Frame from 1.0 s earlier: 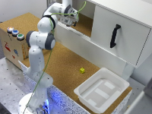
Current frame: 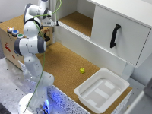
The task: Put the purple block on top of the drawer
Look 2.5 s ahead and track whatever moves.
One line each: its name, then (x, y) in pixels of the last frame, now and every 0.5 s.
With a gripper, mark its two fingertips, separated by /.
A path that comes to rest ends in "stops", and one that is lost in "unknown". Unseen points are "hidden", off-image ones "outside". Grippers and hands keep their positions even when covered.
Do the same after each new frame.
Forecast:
purple block: (57, 24) (55, 24) (53, 22) (52, 20) (50, 18) (43, 13)
gripper: (44, 25)/(40, 25) (38, 26)/(35, 27) (36, 25)/(32, 26) (37, 24)/(30, 26) (36, 23)/(29, 25) (24, 18)/(17, 21)

